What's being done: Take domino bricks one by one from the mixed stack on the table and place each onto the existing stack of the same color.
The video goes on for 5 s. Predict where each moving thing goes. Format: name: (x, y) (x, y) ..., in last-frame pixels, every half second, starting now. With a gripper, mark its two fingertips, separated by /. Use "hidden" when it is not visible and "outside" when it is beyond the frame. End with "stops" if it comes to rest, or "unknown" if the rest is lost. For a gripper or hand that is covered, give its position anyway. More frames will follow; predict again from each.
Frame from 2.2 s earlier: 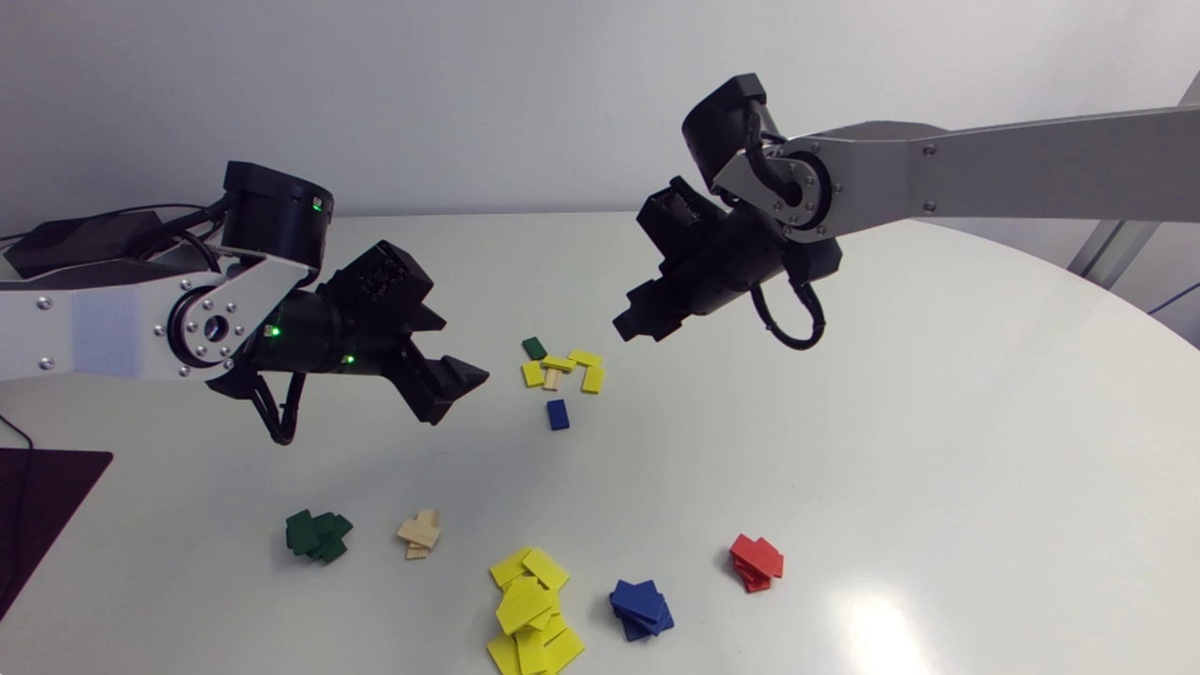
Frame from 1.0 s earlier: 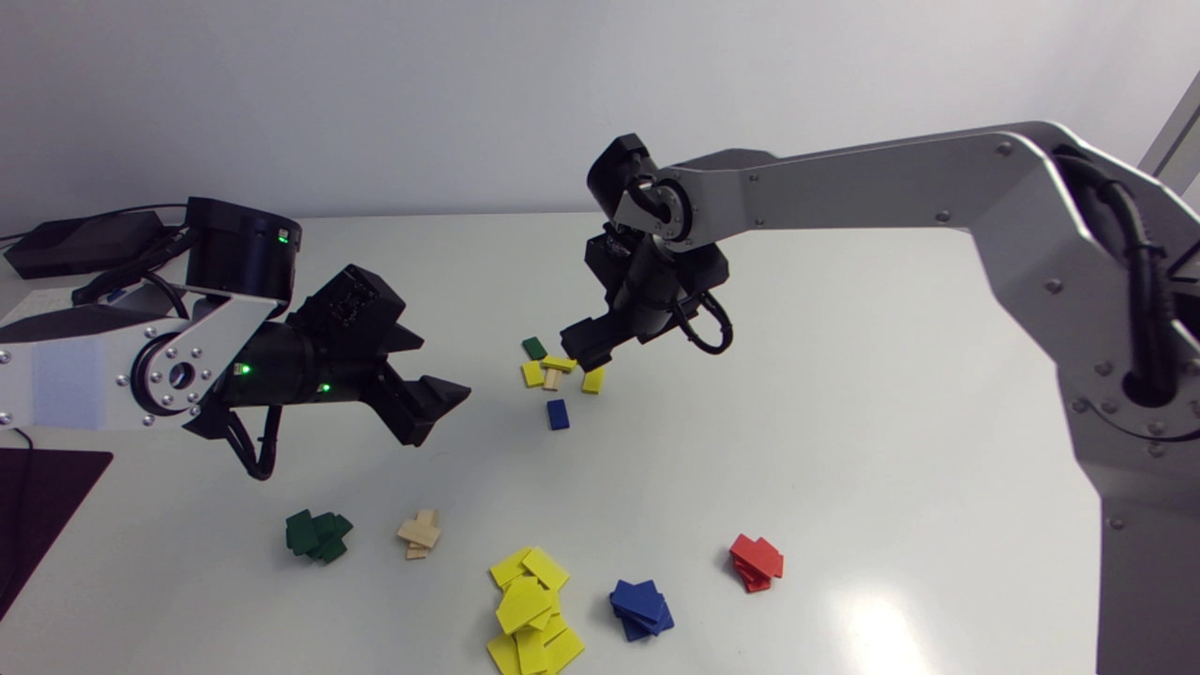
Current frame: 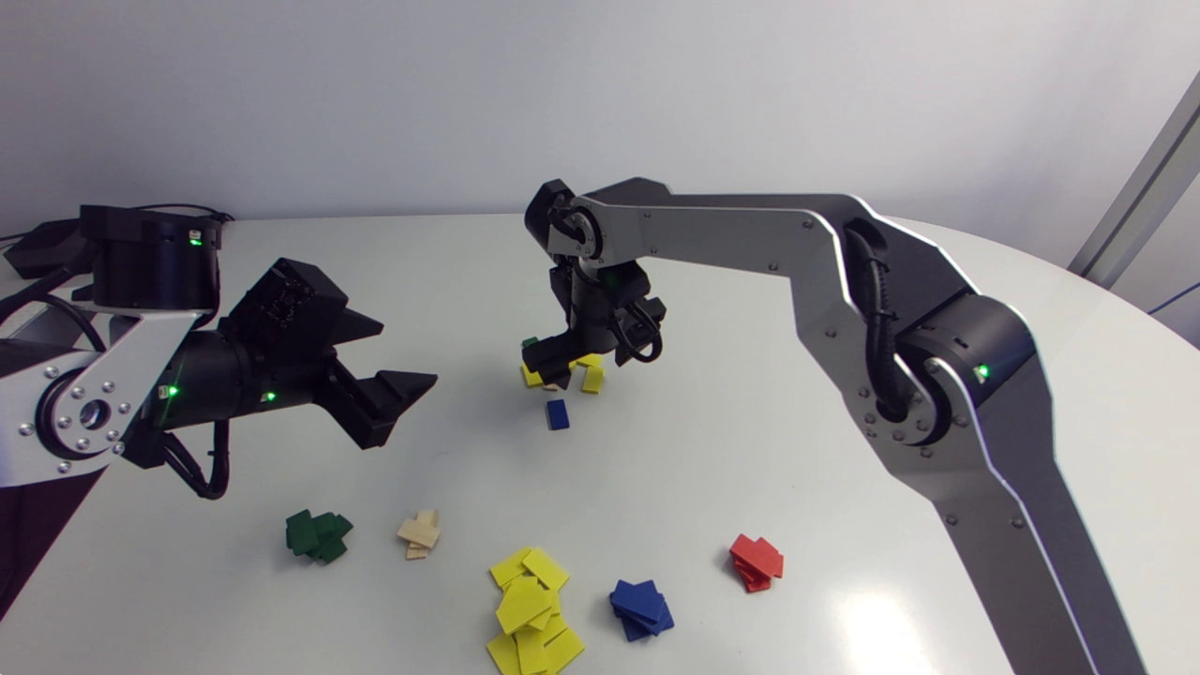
yellow domino brick: (593, 379) (593, 379) (593, 377) (595, 375) (597, 376) (599, 379) (604, 385) (624, 409) (589, 467) (554, 525) (546, 546)
robot's left gripper: (383, 333)/(439, 391) (370, 342)/(427, 400) (373, 344)/(429, 403) (372, 347)/(429, 406) (372, 345)/(428, 404) (372, 345)/(428, 404) (374, 346)/(430, 405) (409, 372)/(458, 432) (427, 386)/(474, 449) stops
robot's right gripper: (563, 391)/(622, 365) (571, 398)/(625, 375) (580, 387)/(620, 371) (584, 388)/(618, 376) (581, 392)/(614, 380) (586, 390)/(608, 383) (600, 390)/(613, 385) (609, 419)/(623, 411) (579, 490)/(591, 476) (564, 550)/(573, 534) (547, 565)/(554, 549)

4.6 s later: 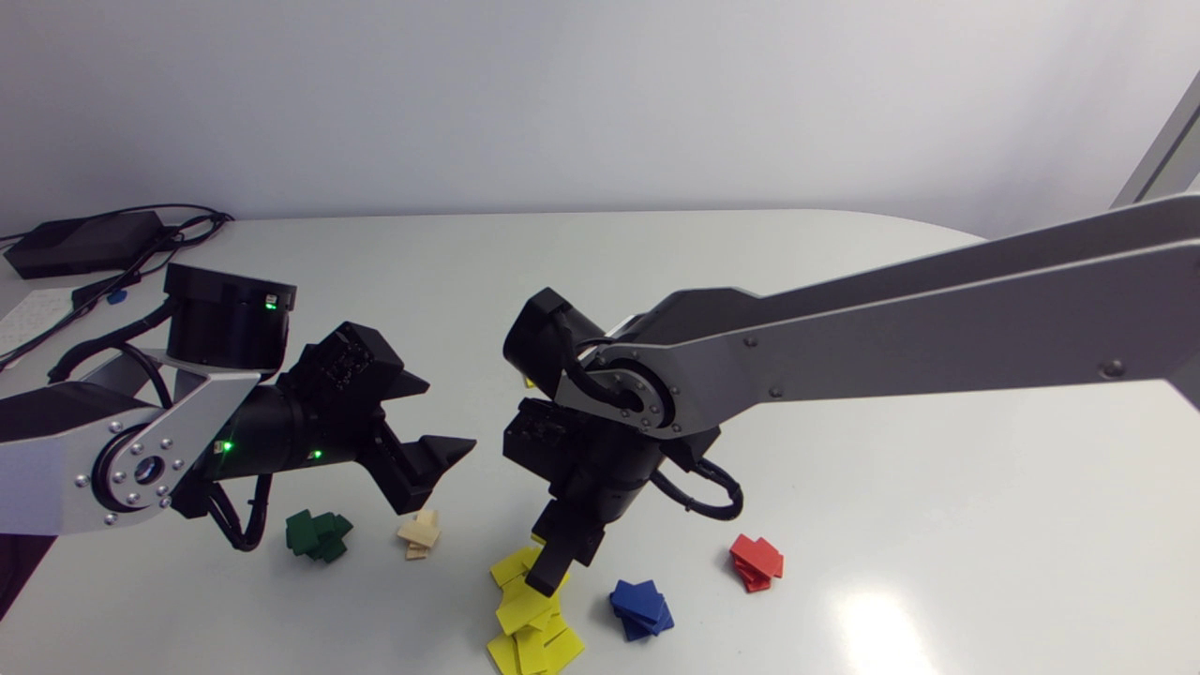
yellow domino brick: (547, 536) (546, 549) (545, 562) (543, 572) (543, 572) (561, 581) (572, 587) stops
robot's right gripper: (558, 556)/(567, 540) (549, 569)/(556, 553) (544, 575)/(550, 558) (549, 587)/(555, 570) (546, 585)/(552, 568) (546, 600)/(558, 563) (547, 599)/(560, 558) (570, 613)/(583, 566) (567, 612)/(581, 565) (578, 628)/(593, 580) (573, 625)/(588, 580)

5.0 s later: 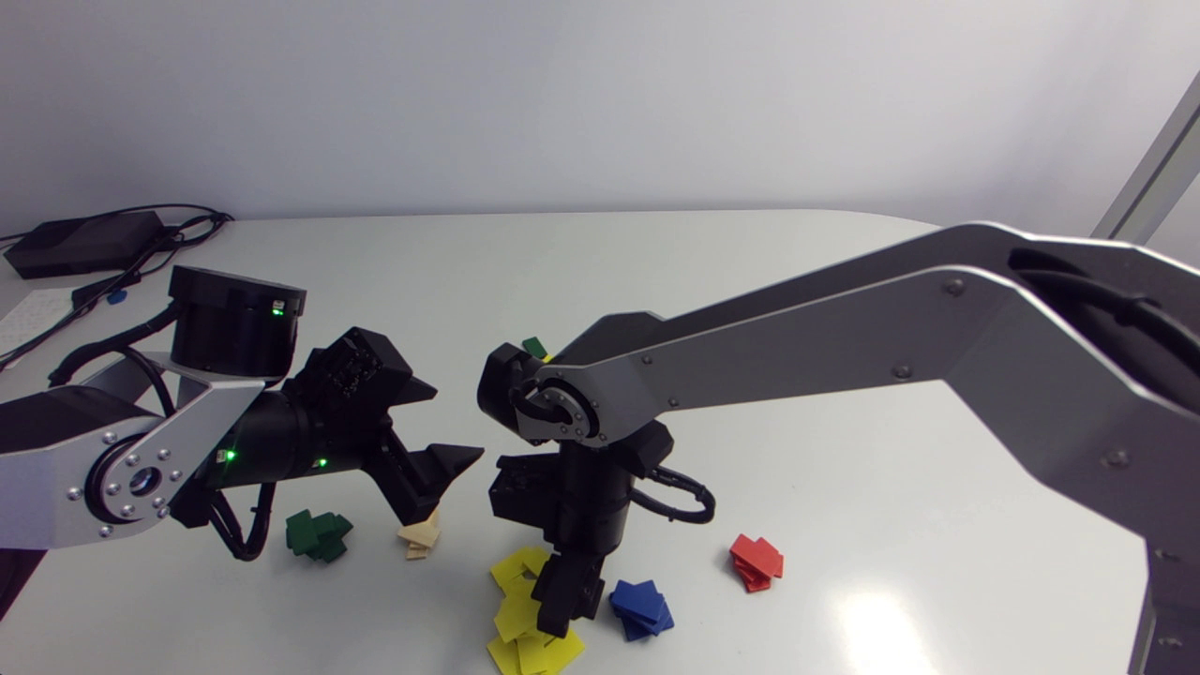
yellow domino brick: (572, 587) (571, 591) (564, 589) (558, 585) (557, 583) (557, 583) hidden (551, 572) (551, 572) hidden hidden
robot's right gripper: (573, 625)/(588, 580) (574, 616)/(584, 588) (575, 606)/(582, 586) (577, 592)/(583, 574) (575, 583)/(581, 565) (562, 577)/(569, 558) (533, 624)/(540, 601) (511, 631)/(518, 608) (515, 642)/(521, 619) (517, 635)/(525, 613) (522, 645)/(535, 604)

